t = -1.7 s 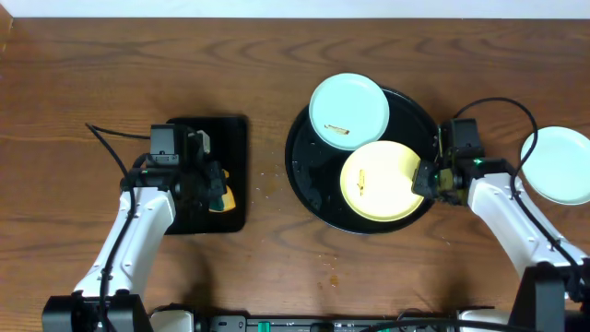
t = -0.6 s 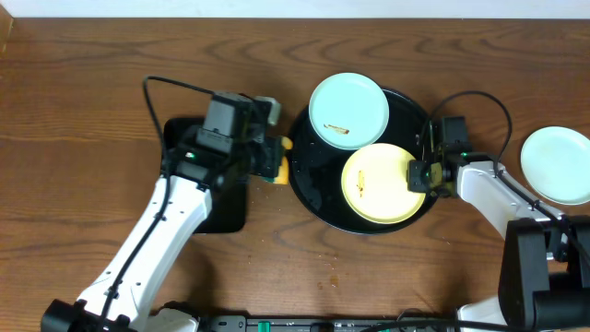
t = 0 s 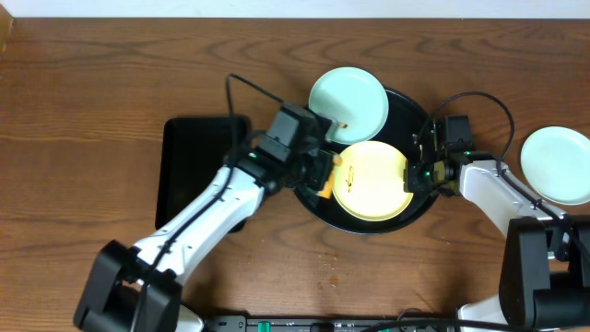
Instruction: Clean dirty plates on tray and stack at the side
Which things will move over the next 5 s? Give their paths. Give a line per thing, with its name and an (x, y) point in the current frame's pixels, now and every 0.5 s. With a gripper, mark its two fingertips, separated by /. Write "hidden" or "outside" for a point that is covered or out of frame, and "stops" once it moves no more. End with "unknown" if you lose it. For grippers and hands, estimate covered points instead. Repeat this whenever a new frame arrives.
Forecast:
orange and green sponge: (326, 176) (345, 170) (354, 170) (351, 168) (356, 167) (348, 172) (348, 174) (345, 170) (344, 170) (346, 175) (350, 186)
robot's left gripper: (331, 164)/(333, 165) (356, 160)/(358, 160) (364, 161)/(365, 162) (357, 157)/(358, 158) (365, 156)/(366, 157) (353, 162)/(355, 163) (357, 169)/(358, 170) (356, 168)/(358, 169) (346, 161)/(347, 162) (349, 168)/(350, 169) (354, 182)/(355, 183)

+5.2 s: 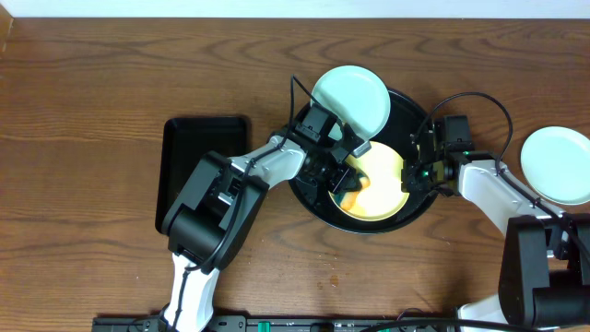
yellow plate: (368, 181) (368, 181) (369, 181) (369, 181) (370, 181) (373, 179) (379, 176) (380, 157) (365, 133) (362, 146) (361, 157)
orange and green sponge: (351, 191) (305, 167) (258, 144) (234, 160) (210, 176) (200, 183) stops
robot's left gripper: (359, 186)/(360, 187) (375, 129)/(377, 130) (252, 138)/(254, 137) (192, 166)/(194, 165) (186, 165)/(191, 163) (176, 173)/(205, 166) (176, 173)/(205, 166) (176, 173)/(205, 166) (177, 173)/(206, 166) (184, 174)/(203, 170) (190, 184)/(194, 183)
robot's right gripper: (406, 180)/(406, 180) (405, 180)/(406, 180) (399, 180)/(409, 181) (397, 180)/(409, 181) (391, 179)/(410, 181) (402, 180)/(408, 180) (410, 184)/(410, 184) (422, 137)/(422, 137) (394, 122)/(394, 122) (393, 129)/(393, 129) (396, 139)/(396, 139)

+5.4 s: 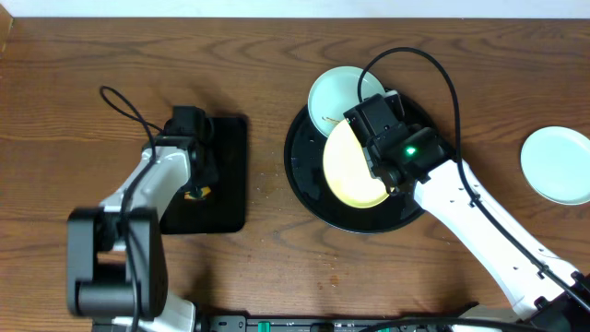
yellow plate: (360, 163) (348, 167) (342, 173) (340, 176) (337, 178) (338, 179) (338, 180) (339, 180) (338, 180) (339, 177) (341, 172)
orange and green sponge: (197, 186) (189, 145) (192, 147) (199, 164) (206, 181) (201, 183) (197, 187) (198, 156) (280, 146) (314, 139) (331, 131)
robot's left gripper: (190, 180)/(192, 179) (189, 147)/(192, 146) (192, 147)/(194, 147) (195, 163)/(197, 162) (181, 169)/(206, 165) (183, 173)/(203, 169) (190, 182)/(197, 181) (183, 160)/(191, 159) (274, 141)/(280, 140) (339, 153)/(341, 153) (333, 128)/(335, 128)
robot's right gripper: (396, 145)/(396, 145) (386, 150)/(386, 150) (380, 163)/(380, 163) (377, 165)/(377, 165) (377, 165)/(377, 165) (377, 165)/(377, 165) (377, 166)/(377, 166) (377, 166)/(377, 166) (377, 166)/(377, 166) (376, 163)/(376, 163) (380, 157)/(380, 157)

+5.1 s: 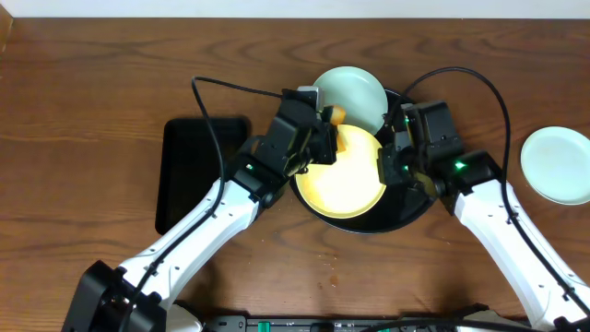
yellow plate: (341, 172) (349, 171) (348, 167) (342, 165) (336, 165) (331, 166) (330, 166) (329, 166) (329, 169) (331, 172) (338, 170)
orange and green sponge: (335, 129) (336, 131) (356, 145) (366, 150) (354, 135) (334, 115) (327, 120) (320, 125) (315, 134) (318, 136) (316, 129)
robot's left gripper: (330, 126)/(332, 126) (336, 129)/(338, 129) (358, 146)/(360, 146) (371, 148)/(373, 148) (371, 144)/(373, 144) (333, 109)/(335, 108) (319, 121)/(321, 121) (317, 122)/(319, 122) (310, 131)/(312, 131) (317, 139)/(319, 139) (325, 123)/(327, 122)
robot's right gripper: (382, 157)/(382, 157) (390, 156)/(390, 156) (389, 153)/(389, 153) (380, 150)/(380, 150) (374, 149)/(374, 149) (372, 151)/(372, 151) (373, 151)/(373, 151) (370, 150)/(370, 150) (368, 149)/(368, 149) (368, 148)/(368, 148) (376, 146)/(376, 146)

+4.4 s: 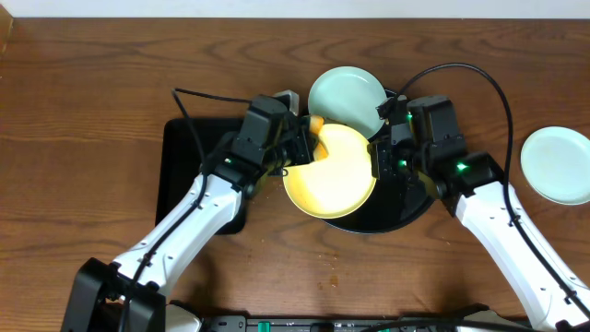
yellow plate: (330, 172) (334, 172) (358, 162) (385, 144) (384, 144) (381, 143) (379, 141) (378, 140) (470, 132) (547, 175) (560, 169)
orange and green sponge: (316, 138) (327, 128) (271, 134) (203, 159) (198, 171) (198, 173) stops
robot's left gripper: (314, 138)/(316, 137) (326, 125)/(328, 125) (260, 135)/(262, 134) (200, 159)/(202, 158) (191, 171)/(193, 170) stops
robot's right gripper: (368, 148)/(368, 148) (373, 147)/(373, 147) (397, 140)/(397, 140) (424, 126)/(424, 126) (418, 121)/(418, 121) (391, 123)/(391, 123) (377, 127)/(377, 127) (394, 120)/(394, 120) (573, 127)/(573, 127) outside (536, 129)/(559, 142)

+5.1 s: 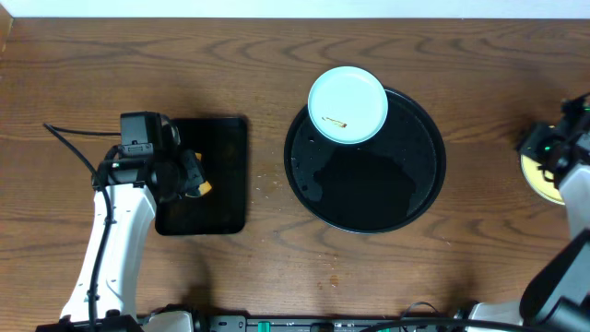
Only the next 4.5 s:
yellow plate: (560, 166) (552, 165) (528, 161) (516, 159) stops
mint plate with sauce streak: (348, 105) (348, 105) (348, 105) (348, 105) (350, 116) (353, 131) (353, 141) (353, 142) (352, 143) (345, 137)
clean mint plate: (560, 165) (552, 166) (528, 163) (516, 160) hidden hidden hidden hidden hidden hidden
robot's right gripper: (522, 133)/(545, 145) (504, 154)/(522, 164) (461, 143)/(480, 150) (426, 93)/(444, 89) (378, 104)/(391, 99) (389, 125)/(389, 125) (382, 155)/(389, 157) (370, 104)/(384, 93) (360, 113)/(368, 105) (364, 111)/(364, 111)

